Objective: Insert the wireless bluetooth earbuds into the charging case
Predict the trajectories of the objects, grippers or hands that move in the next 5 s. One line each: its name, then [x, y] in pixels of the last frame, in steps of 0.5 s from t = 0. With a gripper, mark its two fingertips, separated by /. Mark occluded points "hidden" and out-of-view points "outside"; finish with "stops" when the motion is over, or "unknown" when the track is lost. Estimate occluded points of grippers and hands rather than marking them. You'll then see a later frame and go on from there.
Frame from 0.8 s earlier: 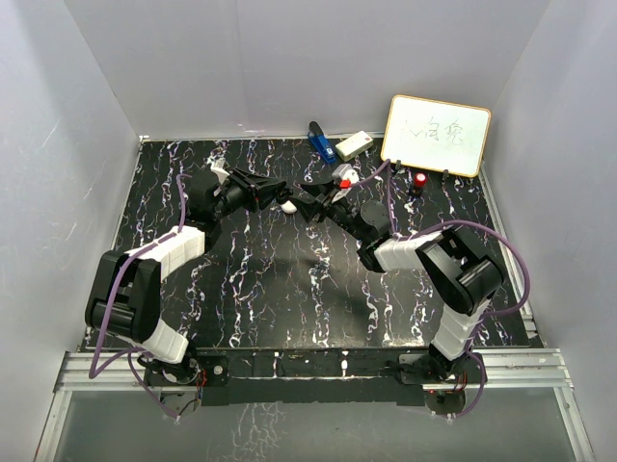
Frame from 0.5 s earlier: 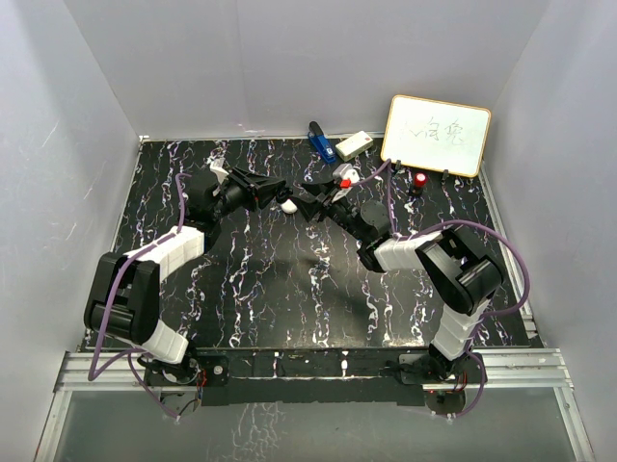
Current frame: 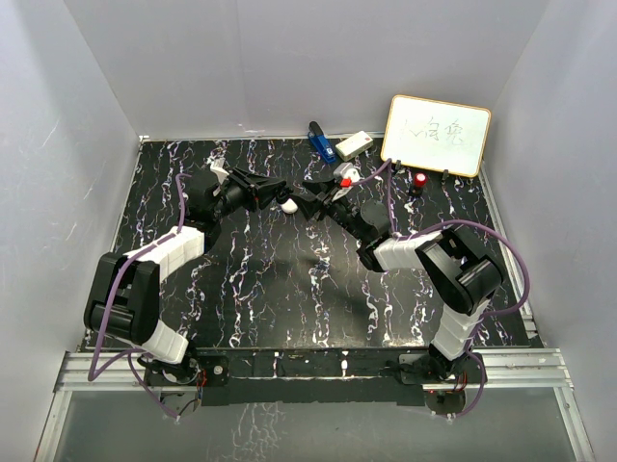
black round charging case: [282, 194] [282, 194] [282, 195] [280, 195] [280, 195] [284, 196] [286, 197] [279, 203] [272, 208] [273, 217] [277, 226]
robot's left gripper: [284, 186]/[284, 180] [284, 186]/[283, 180] [284, 187]/[284, 182] [283, 187]/[283, 181] [275, 188]/[274, 182] [283, 189]/[282, 183] [287, 191]/[286, 186] [281, 199]/[281, 194] [265, 205]/[265, 199] [267, 221]/[270, 216] [274, 228]/[277, 223]
robot's right gripper: [291, 192]/[302, 182] [291, 190]/[302, 180] [290, 188]/[302, 177] [297, 188]/[312, 176] [294, 205]/[311, 193] [282, 209]/[302, 196] [285, 203]/[307, 190] [293, 199]/[316, 187] [313, 203]/[342, 192] [313, 219]/[344, 206] [314, 224]/[345, 212]

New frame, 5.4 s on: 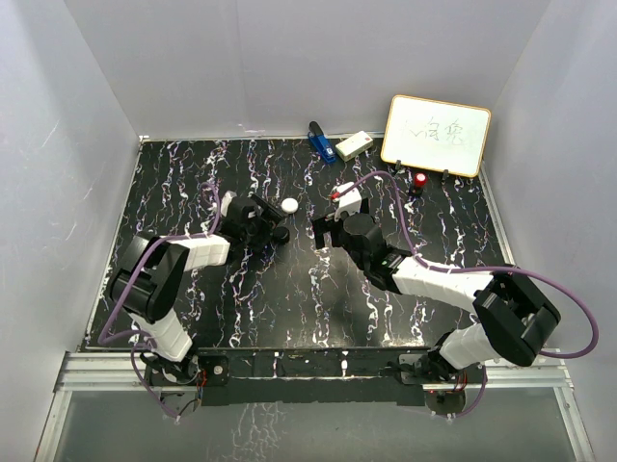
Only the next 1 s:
robot's left gripper: [270, 236]/[285, 214] [216, 239]/[231, 213] [189, 241]/[204, 214]
robot's right gripper: [314, 224]/[345, 212] [314, 225]/[346, 214] [347, 212]/[379, 215]

